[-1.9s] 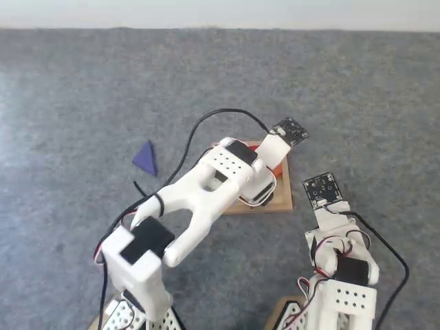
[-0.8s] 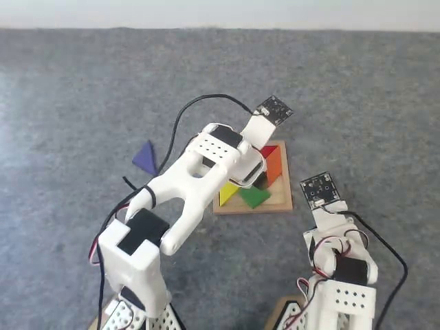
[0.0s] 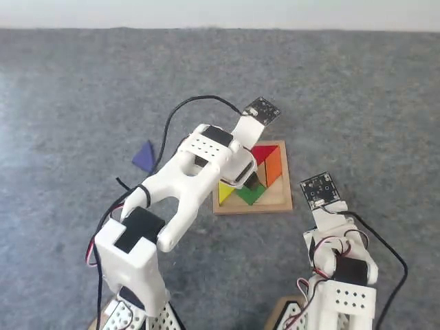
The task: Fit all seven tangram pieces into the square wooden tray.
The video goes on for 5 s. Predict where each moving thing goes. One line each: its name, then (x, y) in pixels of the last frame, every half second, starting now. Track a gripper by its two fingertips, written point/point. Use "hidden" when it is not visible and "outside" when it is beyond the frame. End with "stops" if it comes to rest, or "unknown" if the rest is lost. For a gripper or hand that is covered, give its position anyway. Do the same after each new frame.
left gripper: (233, 175)/(254, 188) (203, 156)/(230, 162) (184, 163)/(210, 169) (192, 172)/(217, 180) (192, 173)/(215, 180) (192, 173)/(212, 180) (199, 176)/(215, 182) (205, 179)/(217, 184) (208, 173)/(220, 180) (236, 190)/(243, 203) (239, 192)/(246, 206)
right gripper: (321, 224)/(332, 221) (321, 224)/(332, 221) (321, 224)/(332, 221) (321, 224)/(332, 221) (321, 224)/(332, 221) (321, 224)/(332, 221) (321, 224)/(332, 221) (321, 224)/(332, 221) (323, 224)/(334, 221) (331, 224)/(342, 222) (331, 224)/(342, 222)

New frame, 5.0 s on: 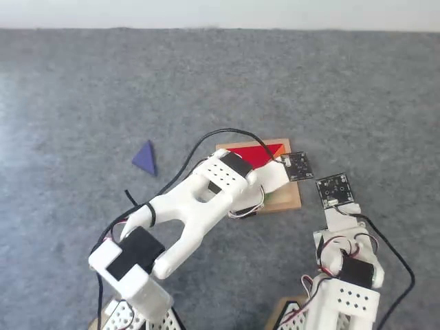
purple triangle: (146, 159) (146, 159) (146, 159) (146, 159) (146, 159) (146, 159) hidden (146, 159) (146, 159) (148, 161) (153, 167)
left gripper: (239, 192)/(246, 206) (236, 193)/(243, 208) (240, 188)/(248, 200) (238, 185)/(248, 197) (238, 186)/(248, 197) (227, 185)/(240, 196) (181, 162)/(199, 169) (129, 147)/(153, 144) (133, 155)/(156, 152) (137, 162)/(162, 161) (140, 170)/(169, 168)

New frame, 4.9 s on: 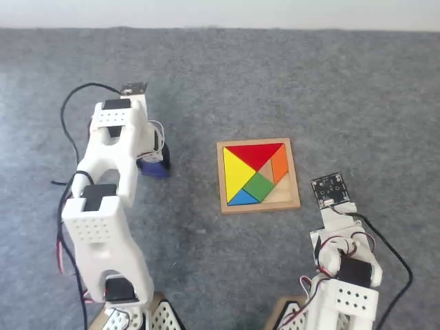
purple triangle: (153, 166) (153, 167) (166, 171) (195, 175) (195, 175) (194, 174) (190, 172) (184, 170) hidden hidden hidden
left gripper: (140, 168)/(168, 167) (140, 177)/(174, 174) (154, 172)/(179, 173) (184, 164)/(206, 169) (173, 164)/(192, 171) (176, 169)/(193, 179) (180, 171)/(199, 184) (179, 166)/(192, 174) (241, 171)/(254, 179) (263, 177)/(275, 187) (263, 180)/(276, 189)

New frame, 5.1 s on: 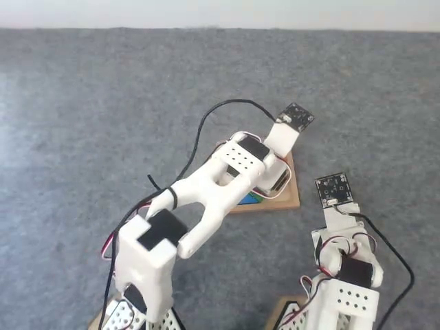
left gripper: (263, 180)/(276, 190) (271, 185)/(284, 196) (271, 186)/(285, 198) (261, 182)/(278, 194) (230, 169)/(250, 179) (177, 147)/(199, 151) (165, 158)/(186, 160) (153, 144)/(173, 140) (143, 139)/(161, 138) (149, 157)/(168, 158) (154, 208)/(172, 210)

